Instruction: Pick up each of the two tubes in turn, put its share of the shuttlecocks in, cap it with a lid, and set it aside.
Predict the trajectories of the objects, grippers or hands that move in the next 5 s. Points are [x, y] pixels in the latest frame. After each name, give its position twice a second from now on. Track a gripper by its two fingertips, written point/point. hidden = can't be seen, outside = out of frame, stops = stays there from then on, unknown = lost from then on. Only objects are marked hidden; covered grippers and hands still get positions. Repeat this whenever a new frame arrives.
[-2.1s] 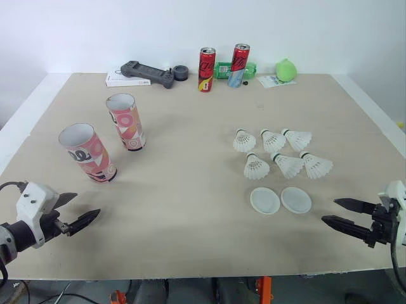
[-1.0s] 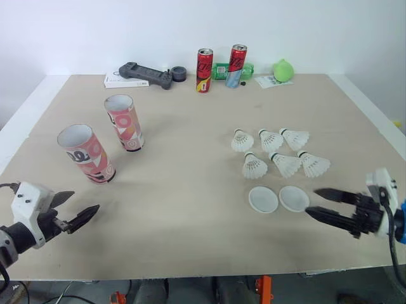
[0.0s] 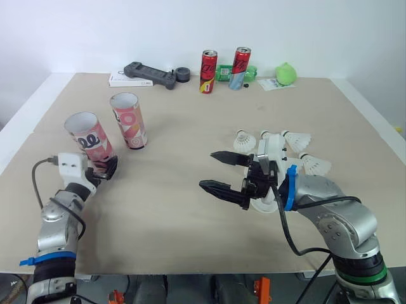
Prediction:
pink patterned tube: [92, 143] [93, 140] [104, 152] [121, 156] [131, 157] [135, 158] [141, 158] [147, 158] [158, 156] [166, 154] [165, 155]
white shuttlecock: hidden [256, 167] [256, 167] [256, 167] [254, 165] [229, 162] [189, 157] hidden hidden hidden hidden
left gripper: [91, 154]/[117, 156] [93, 147]/[116, 148] [91, 152]/[117, 164] [106, 146]/[118, 168] [118, 142]/[121, 167] [124, 145]/[126, 169] [132, 147]/[134, 169] [138, 147]/[140, 170] [150, 145]/[152, 167] [158, 143]/[159, 166] [157, 144]/[159, 167]
right gripper: [199, 183]/[210, 155] [198, 182]/[211, 155] [216, 184]/[237, 166] [226, 174]/[250, 165] [237, 165]/[250, 161] [221, 164]/[226, 160] [182, 164]/[187, 161] [172, 170]/[188, 149] [232, 172]/[256, 159] [271, 167]/[297, 165] [261, 157]/[284, 155]

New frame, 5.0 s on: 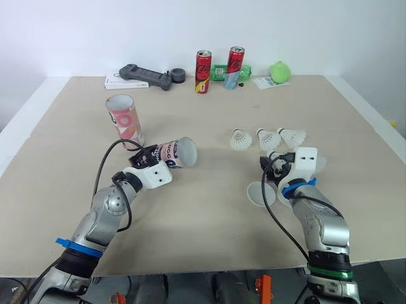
white shuttlecock: [282, 163] [279, 160] [196, 146] [190, 150] hidden hidden hidden hidden hidden hidden hidden
white shuttlecock: [240, 140] [240, 140] hidden [240, 140] [238, 140] [236, 139] [230, 134] [207, 133] [186, 151] [183, 150] hidden
right gripper: [261, 157]/[284, 155] [265, 155]/[272, 155] [185, 153]/[190, 149] [185, 164]/[202, 143] [200, 150]/[220, 137] [215, 138]/[234, 133] [223, 137]/[228, 134] [203, 144]/[207, 141] [185, 162]/[191, 150] [180, 159]/[186, 140] [169, 155]/[169, 151]

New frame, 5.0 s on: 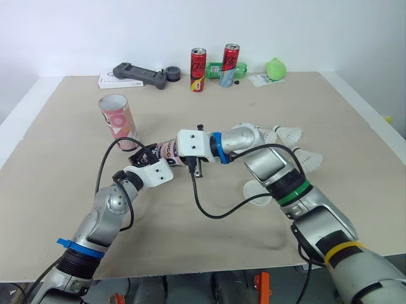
pink patterned tube: [164, 153] [164, 153] [171, 148] [180, 153] [190, 158] [196, 161] [198, 160] stops
white shuttlecock: hidden hidden [183, 143] [187, 145] [191, 148] [194, 149] hidden hidden hidden hidden hidden
round white plastic lid: [258, 193] [258, 193] [261, 194] [259, 193] [257, 192] [247, 183] [223, 161] [200, 139] [200, 143] stops
left gripper: [157, 143]/[159, 165] [157, 143]/[159, 165] [160, 141]/[168, 161] [170, 152]/[184, 167] [181, 162]/[201, 174] [188, 168]/[211, 178] stops
right gripper: [169, 155]/[169, 151] [169, 154]/[169, 150] [209, 149]/[210, 145] [224, 163]/[226, 158] [240, 176]/[242, 172] [239, 175]/[241, 171] [214, 152]/[215, 147] [190, 130]/[190, 124] [190, 135]/[190, 130] [188, 140]/[187, 128] [185, 146]/[184, 125]

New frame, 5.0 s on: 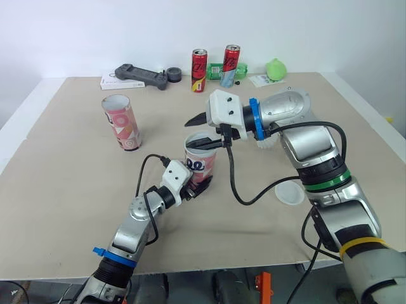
round white plastic lid: [202, 143] [203, 142] [204, 142] [204, 142] [204, 139] [201, 134] [198, 136] [202, 140] stops
right gripper: [185, 146]/[184, 125] [190, 129]/[189, 98] [195, 116]/[196, 103] [196, 133]/[199, 104] [196, 134]/[198, 118] [193, 126]/[195, 119] [189, 126]/[190, 121] [193, 131]/[194, 126] stops

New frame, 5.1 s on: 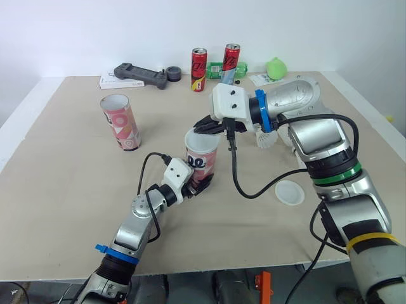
right gripper: [193, 131]/[193, 126] [193, 132]/[193, 127] [193, 134]/[193, 128] [192, 134]/[192, 129] [192, 134]/[192, 130] [192, 134]/[192, 129] [192, 134]/[192, 129] [192, 134]/[192, 129] [193, 135]/[193, 130] [195, 136]/[196, 132] [194, 141]/[195, 137]

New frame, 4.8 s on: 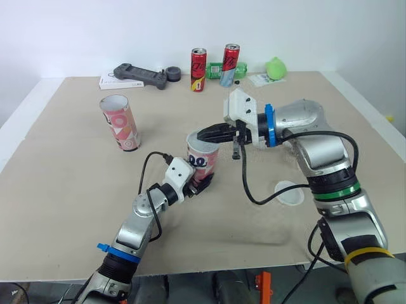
pink patterned tube: [202, 158] [203, 161] [203, 161] [201, 161] [197, 160] [190, 156] [183, 153] [193, 157] [199, 160] [193, 158] [187, 157]
round white plastic lid: [203, 141] [204, 146] [204, 145] [201, 144] [195, 142] [186, 137] [176, 133] [192, 138] [203, 143] [195, 141] [188, 140]
left gripper: [192, 165]/[214, 173] [192, 168]/[214, 177] [193, 168]/[214, 177] [173, 171]/[192, 186] [160, 173]/[178, 191] [158, 172]/[176, 190] [156, 171]/[175, 190] [158, 171]/[176, 189] stops
right gripper: [197, 137]/[197, 133] [191, 146]/[192, 142] [195, 133]/[197, 127] [197, 167]/[206, 152] [195, 186]/[210, 167] [189, 181]/[204, 163] [183, 176]/[199, 160] [183, 183]/[202, 165] [182, 187]/[203, 168] [179, 183]/[198, 165] [175, 179]/[194, 161]

